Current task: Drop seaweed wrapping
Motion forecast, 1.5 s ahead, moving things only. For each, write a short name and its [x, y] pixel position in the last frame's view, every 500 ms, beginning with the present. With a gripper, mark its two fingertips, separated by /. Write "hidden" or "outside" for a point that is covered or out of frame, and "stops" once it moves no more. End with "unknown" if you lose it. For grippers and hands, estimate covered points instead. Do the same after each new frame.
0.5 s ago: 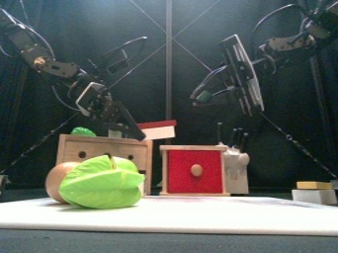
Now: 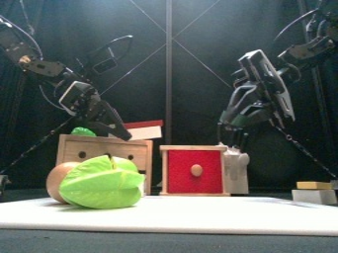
right gripper: [227, 128]/[219, 124] [274, 164]/[267, 162] [281, 181]/[273, 179] [289, 197]/[280, 195]

